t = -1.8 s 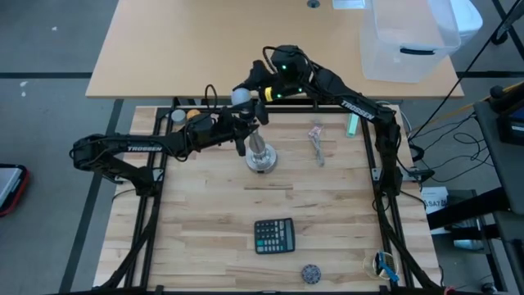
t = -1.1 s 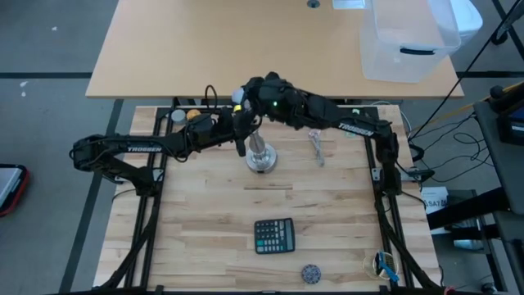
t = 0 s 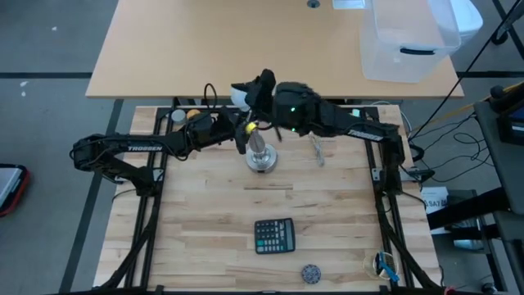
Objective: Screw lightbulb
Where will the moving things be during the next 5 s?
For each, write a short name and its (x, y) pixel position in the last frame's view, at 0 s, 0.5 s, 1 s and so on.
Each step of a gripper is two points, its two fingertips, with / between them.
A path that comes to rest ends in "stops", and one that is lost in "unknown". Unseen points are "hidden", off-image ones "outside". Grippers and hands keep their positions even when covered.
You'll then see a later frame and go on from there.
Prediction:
white lightbulb: (241, 98) (243, 102) (250, 109) (254, 114) (251, 115) (249, 118) (250, 125) (253, 128) (259, 123) (260, 121) (268, 120)
silver lamp base: (257, 147) (257, 148) (259, 152) (258, 155) (255, 158) (253, 161) (254, 164) (257, 164) (265, 161) (267, 160) (269, 161)
robot's left gripper: (258, 125)/(260, 128) (259, 128)/(261, 131) (264, 135)/(265, 139) (265, 124)/(268, 137) (252, 113)/(257, 128) (252, 125)/(256, 140) (263, 143)/(266, 157) (264, 146)/(264, 150) (273, 138)/(273, 141) (276, 142)/(276, 146) (280, 147)/(280, 151)
robot's right gripper: (220, 108)/(233, 85) (269, 85)/(273, 54) (292, 84)/(295, 56) (292, 81)/(297, 52) (293, 75)/(300, 46) (293, 73)/(302, 46) (291, 80)/(300, 54) (275, 102)/(280, 78) (274, 113)/(274, 90) (282, 124)/(279, 102) (273, 118)/(274, 96)

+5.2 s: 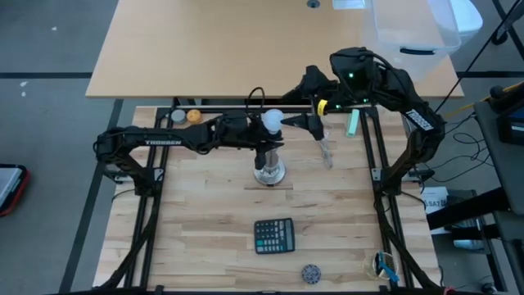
white lightbulb: (273, 120) (278, 120) (285, 120) (275, 122) (275, 122) (275, 123) (275, 123) (275, 123) (276, 125) (277, 128) (277, 131)
robot's left gripper: (283, 148)/(284, 151) (286, 148)/(286, 151) (289, 142)/(290, 150) (284, 133)/(285, 144) (274, 141)/(275, 153) (274, 146)/(276, 157) (278, 145)/(279, 155) (277, 145)/(279, 155) (277, 145)/(279, 155) (278, 147)/(279, 156) (279, 149)/(278, 159)
robot's right gripper: (280, 120)/(281, 98) (286, 122)/(289, 101) (285, 121)/(288, 100) (284, 119)/(286, 97) (283, 118)/(286, 96) (282, 117)/(285, 95) (279, 124)/(281, 102) (271, 135)/(273, 114) (270, 134)/(272, 118) (273, 138)/(272, 121) (277, 145)/(270, 127)

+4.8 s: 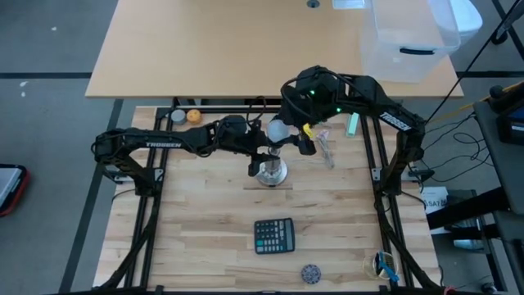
white lightbulb: (278, 131) (276, 131) (273, 129) (274, 125) (274, 122) (273, 120) (273, 118) (273, 119) stops
robot's right gripper: (276, 143)/(271, 126) (277, 144)/(268, 126) (271, 142)/(266, 122) (263, 129)/(263, 108) (282, 126)/(288, 104) (273, 128)/(284, 109) (266, 123)/(280, 107) (265, 126)/(275, 111) (267, 137)/(270, 118) (274, 134)/(272, 114) (275, 133)/(278, 109)

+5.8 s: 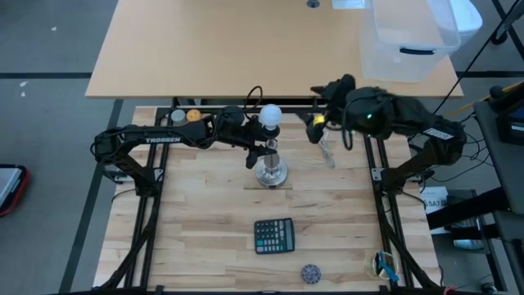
robot's right gripper: (294, 109)/(310, 89) (292, 121)/(303, 102) (284, 121)/(298, 105) (263, 121)/(280, 104) (260, 115)/(278, 99) (263, 112)/(275, 102) (264, 117)/(273, 103) (267, 120)/(270, 104) (273, 117)/(273, 100) (275, 116)/(274, 94) (286, 100)/(297, 76)

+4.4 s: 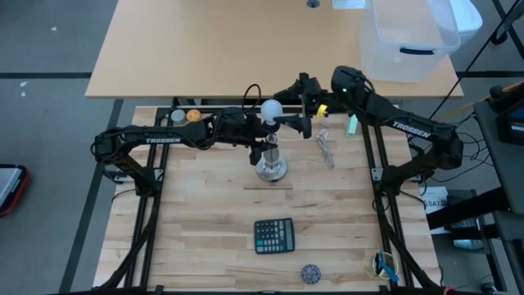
robot's right gripper: (273, 118)/(273, 96) (287, 101)/(293, 77) (272, 110)/(286, 90) (260, 116)/(277, 100) (260, 112)/(279, 98) (259, 115)/(271, 103) (260, 117)/(268, 102) (266, 121)/(265, 104) (275, 118)/(270, 101) (270, 114)/(266, 91) (282, 85)/(289, 55)

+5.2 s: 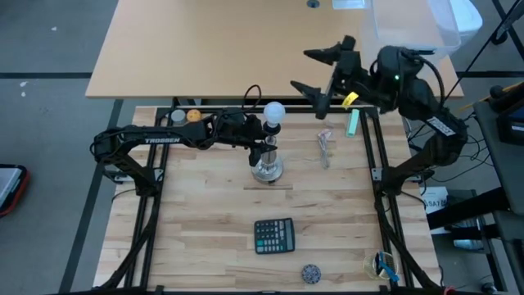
robot's right gripper: (290, 80)/(303, 52) (287, 103)/(302, 83) (273, 116)/(294, 102) (261, 118)/(283, 106) (258, 114)/(278, 103) (258, 115)/(272, 106) (260, 124)/(268, 109) (268, 127)/(267, 111) (275, 121)/(269, 107) (272, 120)/(266, 103) (278, 103)/(269, 80)

